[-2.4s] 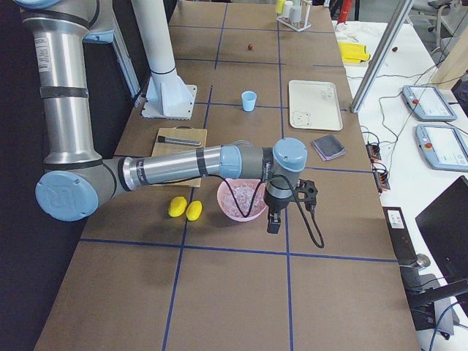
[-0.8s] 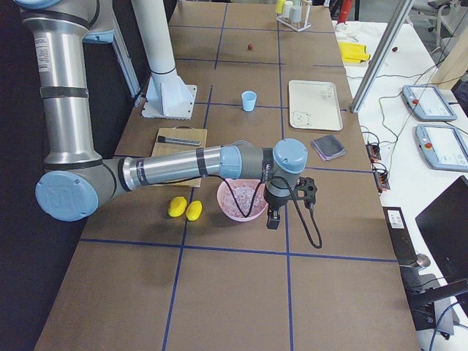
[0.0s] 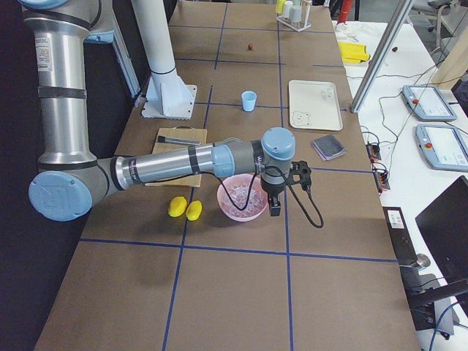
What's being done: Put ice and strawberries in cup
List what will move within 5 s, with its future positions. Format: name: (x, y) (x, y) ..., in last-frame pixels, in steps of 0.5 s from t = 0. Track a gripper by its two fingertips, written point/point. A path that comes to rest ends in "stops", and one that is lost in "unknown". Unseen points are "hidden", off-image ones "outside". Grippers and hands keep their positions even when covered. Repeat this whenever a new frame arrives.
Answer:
right gripper: (275, 216)/(275, 211) (249, 202)/(250, 197) (242, 199)/(243, 194) (236, 197)/(238, 192) (233, 196)/(235, 192) (234, 197)/(235, 193) (234, 197)/(236, 193) (235, 197)/(236, 194) (236, 197)/(237, 195) (236, 196)/(237, 194) (236, 193)/(237, 191)

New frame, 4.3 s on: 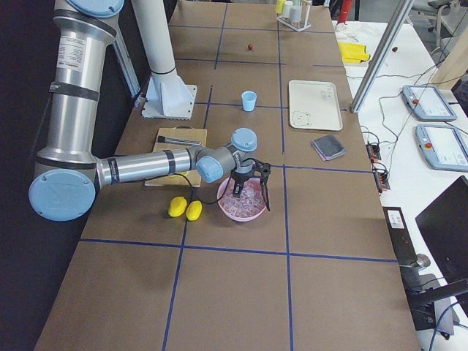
right gripper: (236, 197)/(237, 195) (236, 194)/(237, 192) (238, 180)/(239, 178) (241, 159)/(242, 156) (243, 131)/(244, 129) (245, 103)/(246, 101) (246, 88)/(248, 86) (247, 92)/(249, 90) (248, 96)/(250, 94) (250, 119)/(251, 117) (252, 145)/(253, 141)

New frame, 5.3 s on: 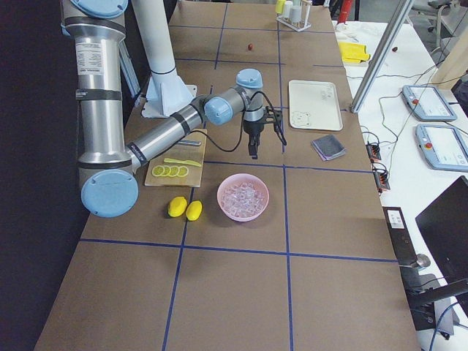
right gripper: (254, 159)/(254, 156) (253, 177)/(252, 173) (252, 185)/(250, 181) (251, 188)/(246, 185) (250, 190)/(243, 188) (246, 193)/(238, 190) (241, 194)/(233, 190) stops

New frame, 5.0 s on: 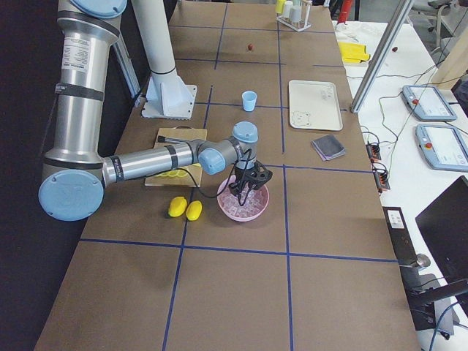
clear ice cube: (238, 196) (238, 196) (238, 196) (240, 196) (242, 195) (250, 169) (259, 137) (258, 111) (249, 90) (247, 90) hidden
right gripper: (240, 197)/(233, 193) (240, 197)/(234, 194) (241, 197)/(236, 194) (242, 196)/(238, 194) (244, 195)/(239, 193) (251, 169)/(247, 167) (260, 137)/(256, 136) (259, 111)/(255, 110) (251, 89)/(247, 88) (248, 89)/(245, 88) (249, 94)/(245, 93)

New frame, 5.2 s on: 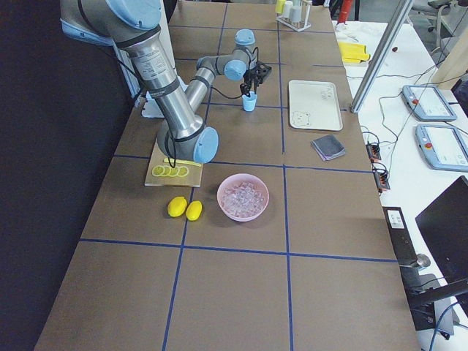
right gripper: (250, 96)/(245, 94) (254, 121)/(251, 119) (259, 146)/(257, 143) (259, 174)/(258, 170) (255, 195)/(254, 190) (252, 200)/(251, 195) (250, 205)/(249, 200) (248, 208)/(248, 203) (248, 208)/(247, 204) (248, 205)/(248, 202) (250, 198)/(250, 195)

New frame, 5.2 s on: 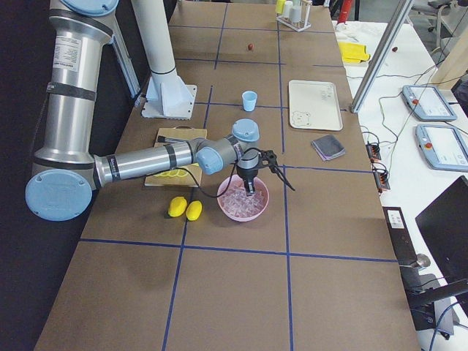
right gripper: (251, 196)/(250, 193) (261, 151)/(261, 148) (255, 126)/(256, 124) (246, 104)/(248, 103) (242, 92)/(244, 90) (245, 101)/(247, 99) (256, 127)/(257, 125) (266, 154)/(266, 150) (269, 162)/(269, 158) (269, 163)/(269, 159) (270, 165)/(270, 161)
left gripper: outside outside outside outside outside outside outside (257, 35)/(257, 33) (255, 39)/(255, 37) (253, 44)/(253, 42) (250, 50)/(250, 47)

